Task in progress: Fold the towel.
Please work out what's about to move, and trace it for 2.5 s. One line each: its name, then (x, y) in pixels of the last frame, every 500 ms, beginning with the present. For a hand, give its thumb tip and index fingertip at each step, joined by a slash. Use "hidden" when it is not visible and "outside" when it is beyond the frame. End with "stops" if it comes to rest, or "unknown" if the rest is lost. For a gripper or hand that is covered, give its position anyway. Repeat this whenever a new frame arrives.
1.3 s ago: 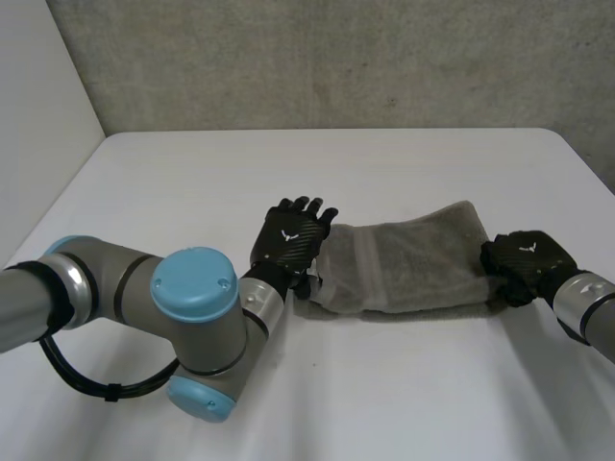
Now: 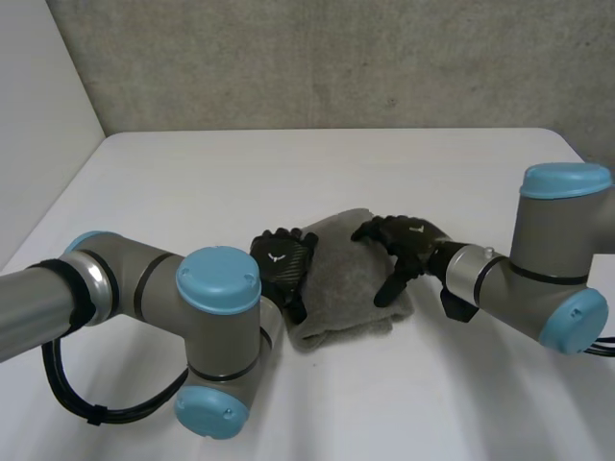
left robot hand: (299, 318)/(311, 238) (244, 178)/(256, 55) (209, 169)/(219, 39) (173, 160)/(182, 23) (167, 158)/(175, 20) (168, 158)/(175, 19)
right robot hand: (380, 302)/(354, 237) (453, 136)/(446, 37) (474, 143)/(468, 42) (495, 150)/(490, 47) (495, 155)/(487, 51) (488, 159)/(477, 55)

